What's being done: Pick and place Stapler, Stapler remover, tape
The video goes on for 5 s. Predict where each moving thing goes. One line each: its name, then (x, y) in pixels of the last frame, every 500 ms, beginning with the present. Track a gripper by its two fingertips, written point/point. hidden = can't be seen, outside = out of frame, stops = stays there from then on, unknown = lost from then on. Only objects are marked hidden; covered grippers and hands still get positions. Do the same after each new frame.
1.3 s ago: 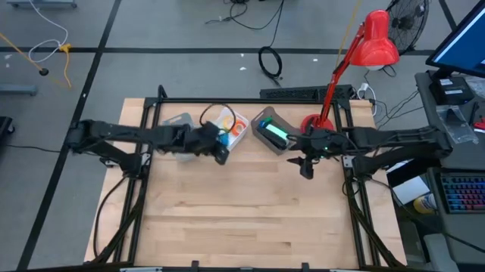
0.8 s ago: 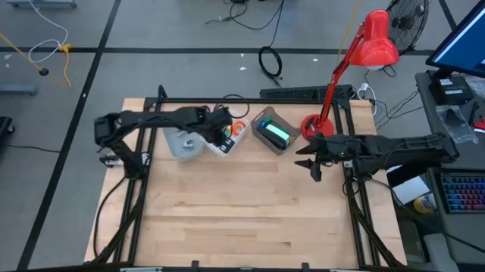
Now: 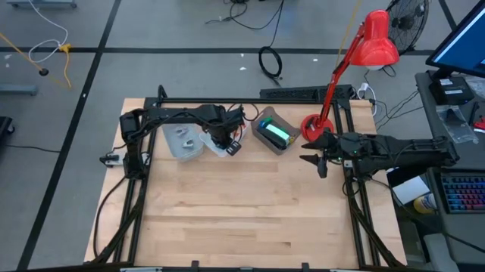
robot's left gripper: (223, 146)/(225, 147) (222, 145)/(226, 148) (222, 140)/(227, 144) (214, 132)/(219, 138) (209, 152)/(210, 160) (202, 164)/(201, 172) (192, 163)/(190, 171) (183, 158)/(182, 165) (187, 158)/(186, 167) (189, 162)/(188, 171) (189, 162)/(188, 171)
robot's right gripper: (300, 156)/(302, 147) (300, 156)/(302, 147) (300, 156)/(302, 147) (300, 156)/(302, 148) (307, 155)/(308, 146) (305, 163)/(305, 155) (313, 160)/(313, 152) (316, 160)/(317, 153) (304, 164)/(304, 157) stops

